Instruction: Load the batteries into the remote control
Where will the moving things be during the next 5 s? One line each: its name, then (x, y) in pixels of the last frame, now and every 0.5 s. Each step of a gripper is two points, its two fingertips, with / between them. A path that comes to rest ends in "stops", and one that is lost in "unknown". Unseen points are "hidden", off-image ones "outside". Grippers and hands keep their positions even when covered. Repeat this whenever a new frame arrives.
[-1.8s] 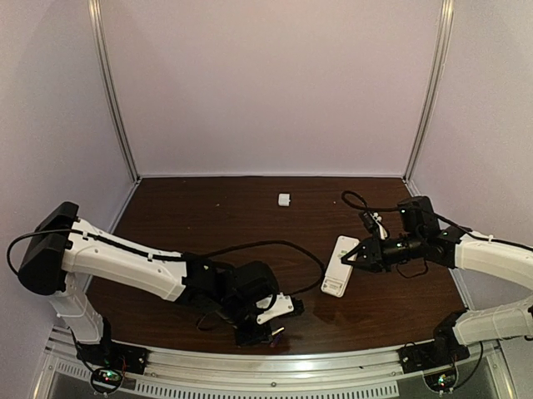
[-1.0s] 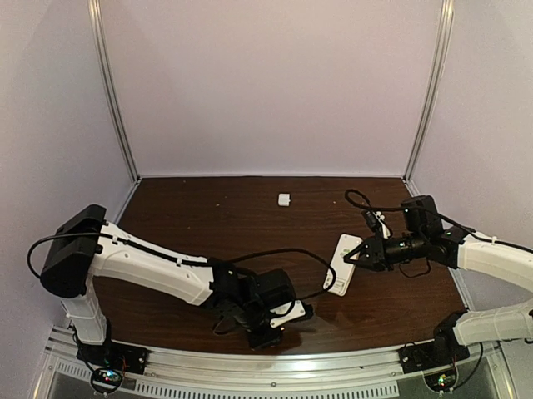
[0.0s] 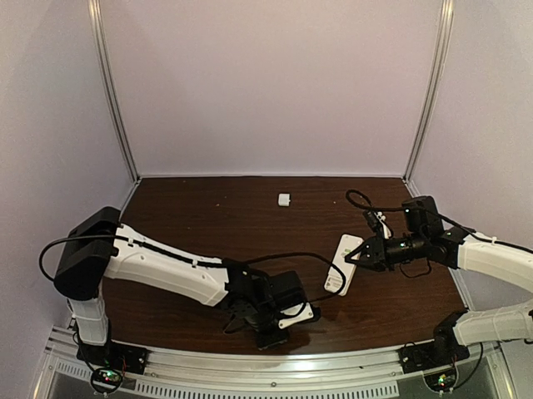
white remote control: (344, 265) (345, 266) (341, 273) (335, 280) (327, 282) (326, 281) (326, 281) (326, 281) (325, 280) (323, 273) (320, 262)
purple battery: hidden hidden (310, 309) (326, 295) (326, 301) (323, 301) (321, 303) (320, 304) (319, 305) (315, 298) (311, 284)
robot's left gripper: (281, 338)/(282, 343) (284, 341)/(284, 343) (317, 307)/(317, 310) (337, 294)/(337, 296) (336, 298)/(336, 300) (334, 299)/(334, 301) (331, 302)/(331, 305) (331, 301)/(330, 308) (329, 295)/(327, 314) (307, 255)/(318, 291) (290, 265)/(308, 277)
robot's right gripper: (346, 259)/(348, 261) (346, 260)/(349, 262) (345, 267)/(347, 269) (334, 276)/(336, 278) (328, 275)/(330, 277) (328, 274)/(329, 276) (328, 274)/(329, 276) (328, 274)/(329, 276) (327, 274)/(328, 276) (326, 267)/(327, 269) (323, 255)/(324, 257)

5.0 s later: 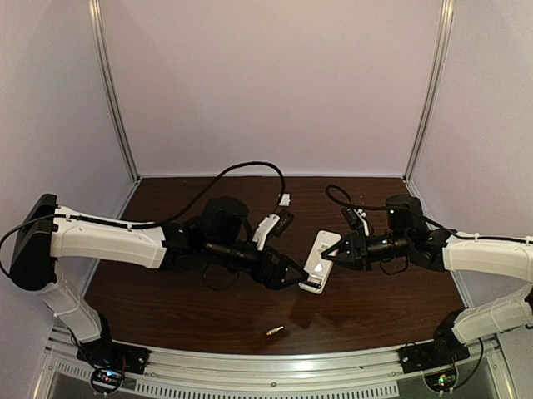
white remote control: (320, 262) (319, 261) (319, 259) (319, 259) (319, 259) (320, 256) stops
robot's left gripper: (289, 265)/(307, 277) (298, 273)/(316, 282) (305, 272)/(320, 279) (304, 279)/(318, 285) (307, 281)/(317, 285) (309, 280)/(318, 283) (313, 283)/(318, 286) (315, 282)/(318, 283) (306, 280)/(315, 285) (286, 232)/(297, 270) (304, 271)/(304, 300)
robot's right gripper: (323, 255)/(324, 257) (322, 252)/(323, 254) (322, 252)/(323, 255) (322, 252)/(323, 255) (322, 252)/(323, 255) (323, 249)/(324, 252) (324, 247)/(325, 249) stops

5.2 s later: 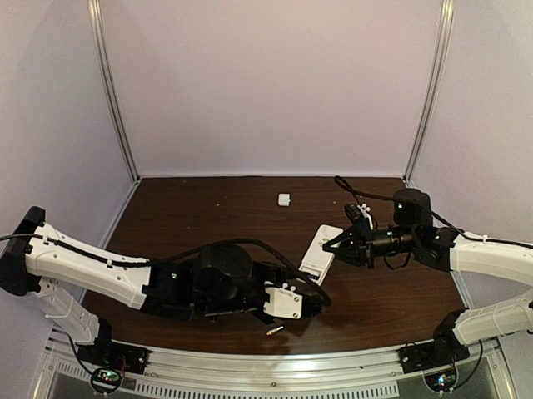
white remote control: (320, 255) (319, 256) (319, 257) (319, 258) (320, 259) (329, 258) (339, 255) (344, 253) (346, 255) (346, 262) (332, 270)
purple battery: (309, 276) (308, 277) (307, 277) (307, 278) (310, 282) (319, 281) (330, 278) (334, 278) (336, 280) (337, 286) (323, 294)
robot's left gripper: (307, 273)/(306, 297) (312, 274)/(311, 292) (311, 273)/(310, 284) (312, 276)/(311, 285) (301, 247)/(305, 280) (265, 289)/(269, 308) (265, 323)/(267, 335) (267, 330)/(270, 342) (270, 331)/(271, 336) (270, 329)/(271, 331) (296, 286)/(296, 289)
robot's right gripper: (323, 248)/(324, 252) (323, 248)/(324, 253) (321, 249)/(322, 254) (321, 251)/(322, 255) (322, 251)/(324, 254) (332, 251)/(333, 252) (342, 249)/(344, 250) (347, 248)/(349, 248) (348, 251)/(350, 251) (349, 254)/(351, 254) (335, 260)/(335, 261)

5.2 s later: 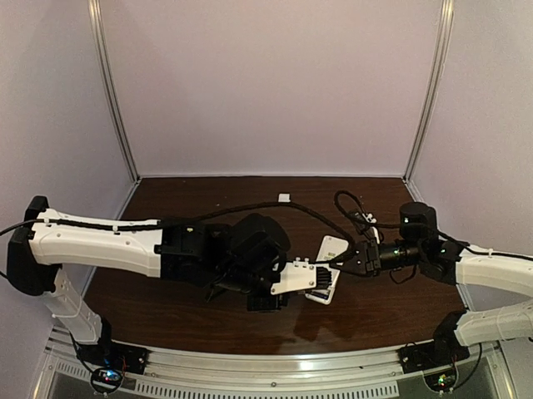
white remote control: (327, 270) (317, 279) (312, 281) (307, 283) (306, 283) (306, 278) (307, 262) (311, 243) (317, 228) stops
purple battery: (319, 295) hidden hidden hidden hidden (298, 300) (297, 286) (297, 266) (300, 249) (301, 249) hidden
gold battery: hidden hidden hidden hidden hidden (298, 295) (297, 280) (298, 260) (301, 243) (301, 243) hidden
robot's left gripper: (295, 289)/(295, 292) (287, 296)/(286, 299) (285, 299)/(285, 302) (289, 300)/(288, 303) (290, 295)/(288, 308) (284, 273)/(283, 309) (257, 243)/(266, 267) (265, 236)/(286, 275) (275, 237)/(298, 277) (289, 232)/(312, 270) (291, 234)/(312, 270)
robot's right gripper: (330, 264)/(330, 265) (318, 274)/(319, 275) (310, 278)/(312, 280) (306, 278)/(308, 280) (306, 279)/(308, 281) (308, 275)/(309, 277) (313, 256)/(313, 258) (316, 230)/(316, 233) (320, 223)/(321, 226) stops

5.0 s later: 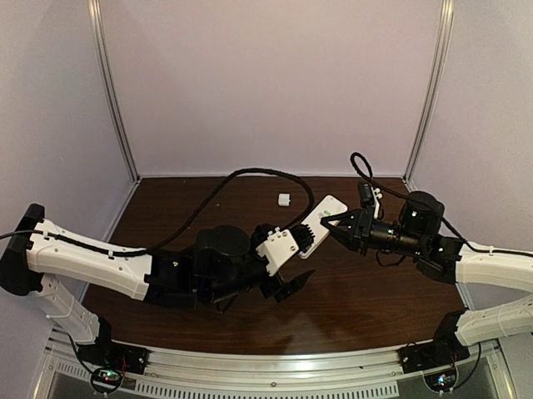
white remote control: (319, 227) (320, 226) (319, 227) (319, 229) (320, 229) (321, 230) (319, 235) (317, 239) (316, 243) (321, 244) (323, 248)
purple battery: hidden (302, 247) (301, 248) hidden hidden hidden (303, 257) (301, 262) (300, 265) stops
gold battery: hidden (303, 241) (302, 242) hidden hidden hidden (305, 252) (303, 256) (302, 259) stops
robot's left gripper: (291, 234)/(312, 270) (289, 231)/(311, 267) (288, 229)/(310, 265) (294, 234)/(312, 267) (290, 235)/(311, 272) (273, 230)/(292, 266) (276, 236)/(280, 258) (286, 250)/(281, 270) (249, 226)/(268, 258) (267, 253)/(289, 289) (290, 238)/(314, 275)
robot's right gripper: (321, 222)/(322, 225) (322, 221)/(322, 224) (322, 222)/(322, 225) (322, 223)/(322, 226) (322, 223)/(322, 226) (327, 224)/(327, 227) (326, 226)/(325, 228) (326, 225)/(325, 226) (317, 255)/(318, 257) (321, 243)/(322, 246) (326, 244)/(327, 248)

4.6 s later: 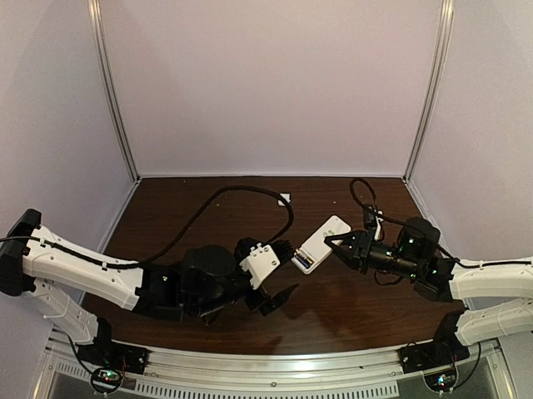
robot's left gripper: (273, 247)/(297, 284) (292, 241)/(315, 279) (294, 247)/(315, 284) (295, 247)/(316, 283) (295, 249)/(314, 283) (301, 251)/(317, 279) (298, 254)/(313, 282) (296, 253)/(311, 284) (299, 247)/(314, 282) (289, 247)/(303, 286) (257, 225)/(267, 250)

